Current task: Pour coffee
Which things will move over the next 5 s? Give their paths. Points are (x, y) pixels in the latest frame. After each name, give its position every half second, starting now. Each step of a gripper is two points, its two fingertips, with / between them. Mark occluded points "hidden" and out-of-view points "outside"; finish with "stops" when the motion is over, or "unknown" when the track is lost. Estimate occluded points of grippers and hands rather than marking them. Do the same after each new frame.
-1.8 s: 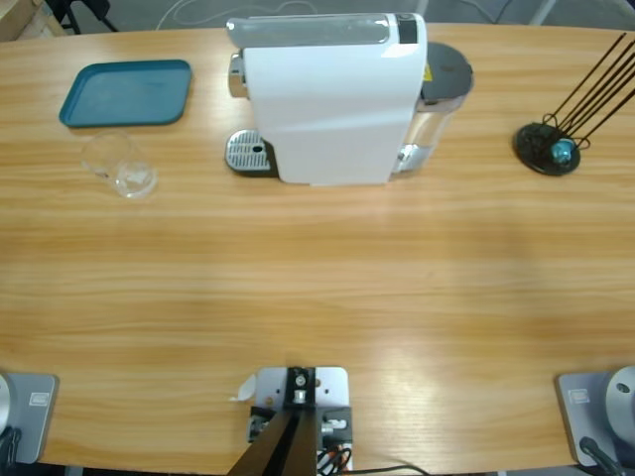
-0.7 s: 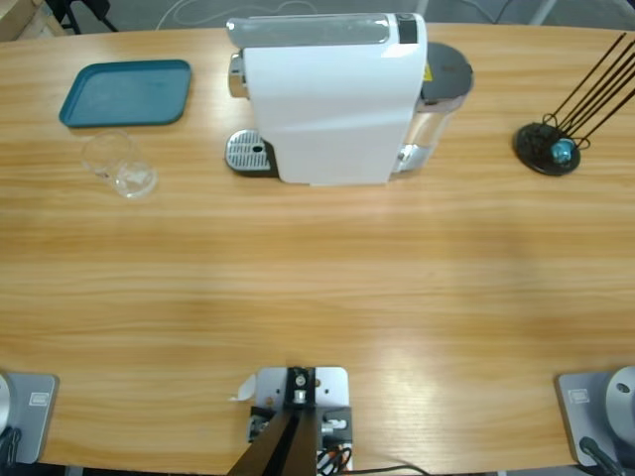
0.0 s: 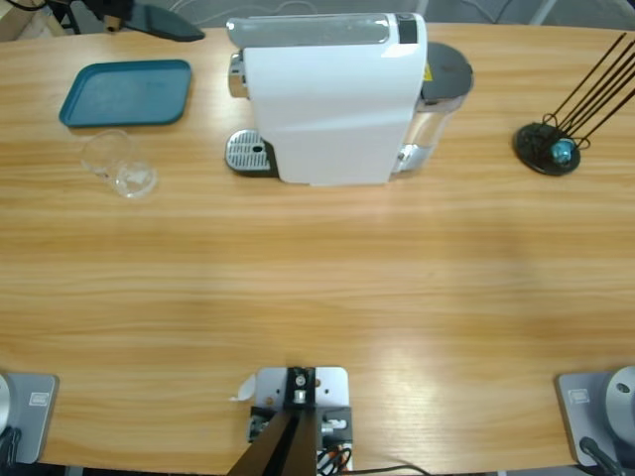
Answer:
silver coffee machine lid: (308, 31) (308, 30) (308, 30) (339, 22) (376, 12) stops
robot's left gripper: (166, 3)/outside (210, 4)/outside (209, 0)/(209, 0) outside outside outside outside/(36, 161) (6, 93)/(36, 181) (19, 93)/(49, 184) (31, 98)/(62, 186) (31, 97)/(61, 185)
robot's right gripper: outside outside outside outside (623, 194)/outside (613, 136)/outside (566, 157)/(599, 160) (543, 165)/(571, 169) (564, 154)/(591, 159) (553, 159)/(573, 162) (563, 159)/(569, 160)

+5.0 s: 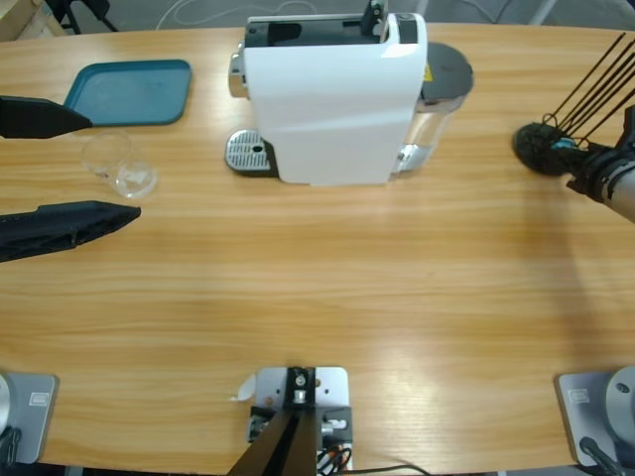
blue coffee capsule: (563, 150) (563, 149) (596, 121) (623, 98) hidden (537, 35) (260, 20) hidden hidden (270, 19) (279, 28)
robot's left gripper: (31, 97)/(61, 185) (31, 99)/(62, 186) (33, 104)/(65, 189) (38, 104)/(68, 190) (37, 105)/(71, 191) outside/(6, 207) outside outside outside outside outside
robot's right gripper: (563, 159)/(569, 160) (566, 159)/(566, 159) (575, 150)/(575, 150) outside outside (545, 34)/(545, 34) outside outside outside (281, 19)/(281, 19) (278, 47)/outside

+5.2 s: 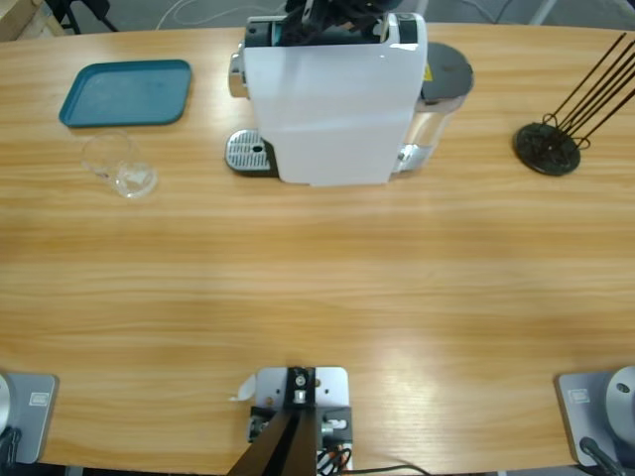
silver coffee machine lid: (376, 12) (376, 12) (376, 12) (374, 12) (353, 18) (320, 28) (307, 31) stops
robot's left gripper: outside outside outside outside outside outside outside outside (1, 165)/(61, 180) (33, 141)/(93, 151) (59, 133)/(114, 143)
robot's right gripper: (276, 61)/outside outside outside outside outside (232, 14)/(232, 14) (198, 40)/(283, 40) outside (552, 108)/(633, 61) (517, 114)/(599, 69) (463, 111)/(544, 69)

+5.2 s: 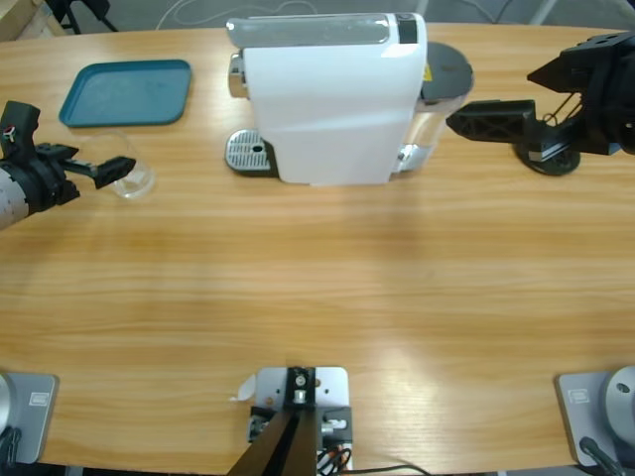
clear glass cup: (118, 165) (116, 165) (126, 162) (143, 143) (153, 124) (187, 129) (211, 128) (227, 127) (231, 127) stops
robot's left gripper: (66, 146)/(119, 157) (87, 148)/(132, 156) (106, 155)/(106, 155) (141, 133)/(141, 133) (134, 104)/(134, 104) (179, 118)/(179, 118) (205, 107)/(205, 107) (219, 108)/(219, 108) (223, 109)/(223, 109) (225, 110)/(225, 111) (228, 109)/(229, 113)
robot's right gripper: (453, 113)/(533, 72) (449, 121)/(527, 80) (450, 126)/(527, 86) (492, 134)/(569, 81) (568, 169)/outside (568, 170)/outside (562, 173)/outside (559, 174)/(632, 116) (552, 174)/(624, 117) (550, 176)/(622, 119) (547, 174)/(619, 117)

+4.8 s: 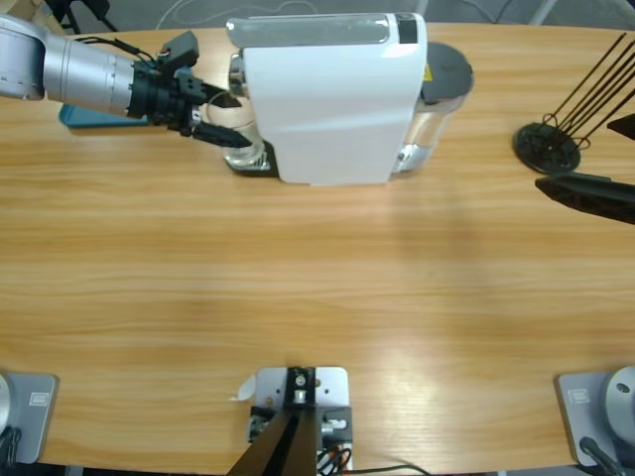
robot's left gripper: (226, 109)/(226, 110) (229, 103)/(230, 110) (225, 85)/(235, 131) (229, 93)/(238, 140) (182, 78)/(193, 127) (38, 126)/(65, 175) outside/(20, 168) (14, 113)/(50, 154) (35, 122)/(70, 162) (39, 125)/(73, 165) (42, 130)/(76, 169)
robot's right gripper: (549, 176)/(620, 119) (545, 180)/(615, 123) (545, 179)/(615, 122) (544, 179)/(614, 122) (548, 168)/(619, 111) outside outside outside outside outside outside

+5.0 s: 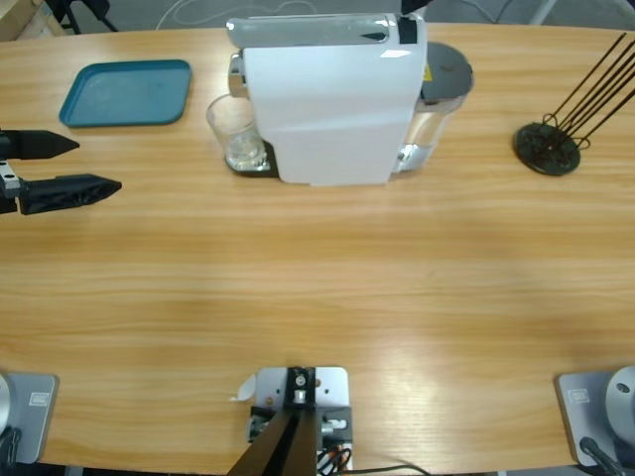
robot's left gripper: (42, 130)/(76, 169) (43, 131)/(77, 171) (47, 132)/(78, 172) (49, 133)/(80, 172) (35, 124)/(60, 181) outside outside (8, 139)/(31, 187) (5, 134)/(29, 180) stops
robot's right gripper: outside (376, 4)/outside outside outside (476, 61)/(540, 38) (592, 178)/outside (585, 191)/outside (584, 189)/outside (581, 193)/outside (581, 192)/outside (576, 195)/(632, 132)

